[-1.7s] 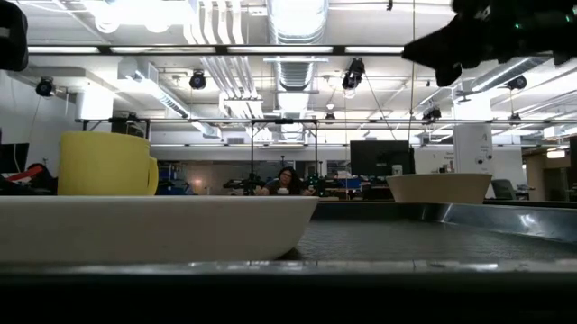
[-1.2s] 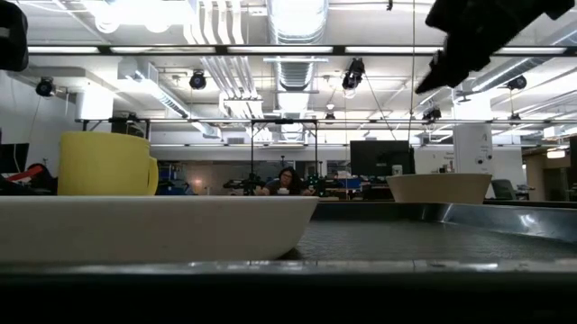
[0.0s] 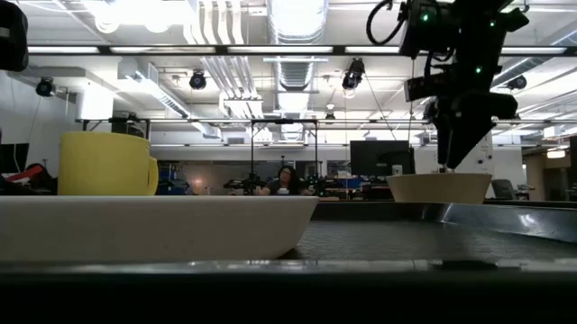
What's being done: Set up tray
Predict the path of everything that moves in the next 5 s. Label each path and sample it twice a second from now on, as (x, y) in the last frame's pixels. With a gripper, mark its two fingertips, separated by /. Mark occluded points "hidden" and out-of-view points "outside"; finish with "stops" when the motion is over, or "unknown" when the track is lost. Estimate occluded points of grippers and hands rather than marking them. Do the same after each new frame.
white bowl: (439, 190) (438, 190) (439, 188) (417, 167) (376, 117) (310, 100) (215, 85) (113, 115) (83, 121) (78, 131) (72, 140)
robot's right gripper: (448, 169)/(440, 166) (442, 193)/(438, 189) (442, 191)/(442, 191) (430, 162)/(430, 162) (403, 108)/(403, 108) (357, 92)/(357, 92) (278, 81)/(278, 81) (201, 118)/(201, 118) (161, 118)/(161, 118) (147, 109)/(147, 109) (149, 110)/(142, 108)

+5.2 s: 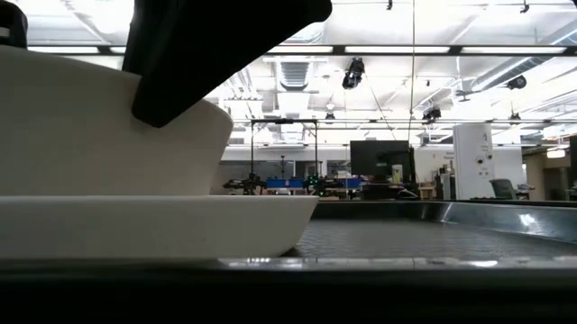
white bowl: (70, 144) (63, 152) (65, 154) (70, 154) stops
robot's right gripper: (149, 110)/(138, 106) (157, 123)/(143, 115) (209, 144)/(189, 137) (204, 132)/(190, 128) (207, 64)/(193, 65) (291, 44)/(280, 47) (278, 73)/(273, 76) (294, 93)/(294, 92) (283, 114)/(286, 112) (289, 131)/(293, 130) (296, 162)/(303, 160)

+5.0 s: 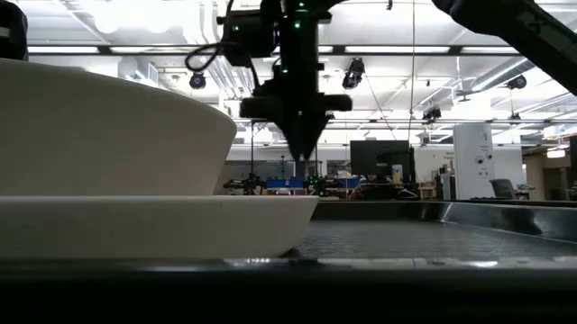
robot's right gripper: (296, 162)/(303, 160) (298, 161)/(304, 161) (313, 141)/(321, 144) (309, 141)/(316, 145) (301, 140)/(309, 144) (298, 139)/(315, 148) (293, 167)/(311, 174) (300, 192)/(318, 192) (304, 181)/(318, 181) (357, 162)/(372, 158) (381, 144)/(399, 140)

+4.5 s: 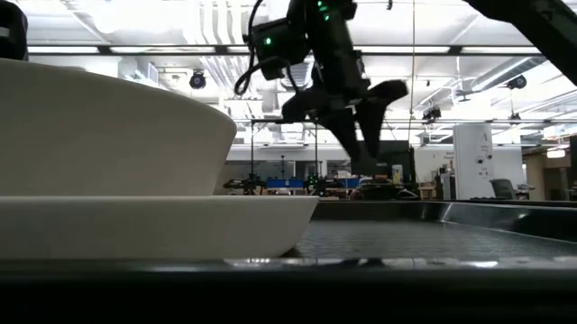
white bowl: (70, 155) (70, 155) (70, 155) (70, 155) (70, 155) (70, 155) (70, 155) (73, 155) (85, 157) stops
robot's right gripper: (357, 162)/(372, 158) (381, 144)/(399, 140) outside outside outside outside outside outside outside outside outside

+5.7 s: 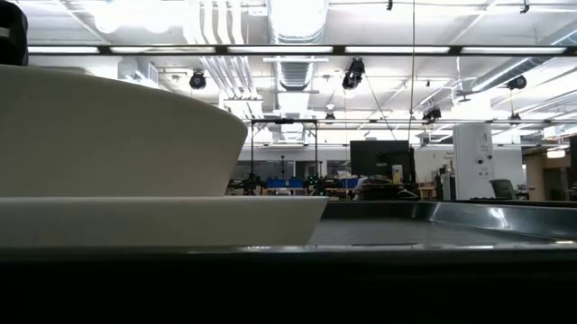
gray cloth napkin: hidden hidden hidden (557, 151) (539, 120) (446, 115) (407, 119) (390, 127) (357, 102) (361, 128) (339, 115)
robot's right gripper: outside outside outside outside (554, 34)/(554, 34) (451, 39)/(451, 39) (409, 27)/(409, 27) (398, 45)/(398, 45) (369, 19)/(369, 19) (365, 51)/(365, 51) (342, 39)/(342, 39)

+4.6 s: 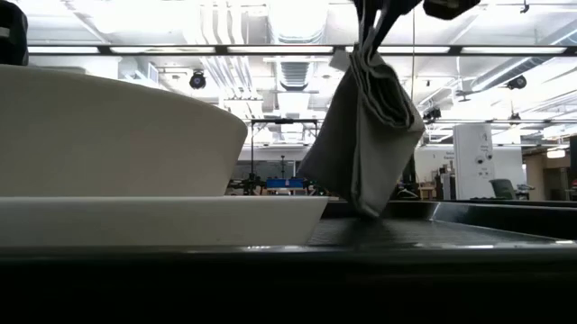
white bowl: (85, 157) (85, 157) (85, 157) (85, 157) (85, 157) (85, 157) (95, 152) (136, 134) (151, 145) (167, 156) (179, 165)
gray cloth napkin: (363, 136) (333, 110) (357, 133) (430, 129) (414, 204) (406, 223) (412, 224) (439, 229) (448, 225) (457, 222) (465, 218)
white plate: (136, 227) (136, 227) (136, 227) (136, 227) (136, 227) (136, 227) (139, 227) (153, 226) (162, 224) (170, 222) (177, 220)
robot's right gripper: (364, 59)/(364, 59) (335, 35)/(335, 35) (340, 55)/(341, 55) (427, 13)/(432, 12) (394, 31)/(436, 30) (378, 124)/(414, 123) (399, 223)/(428, 219) (440, 257)/(461, 249) (387, 218)/(400, 213) (411, 234)/(416, 229) (444, 229)/(448, 224)

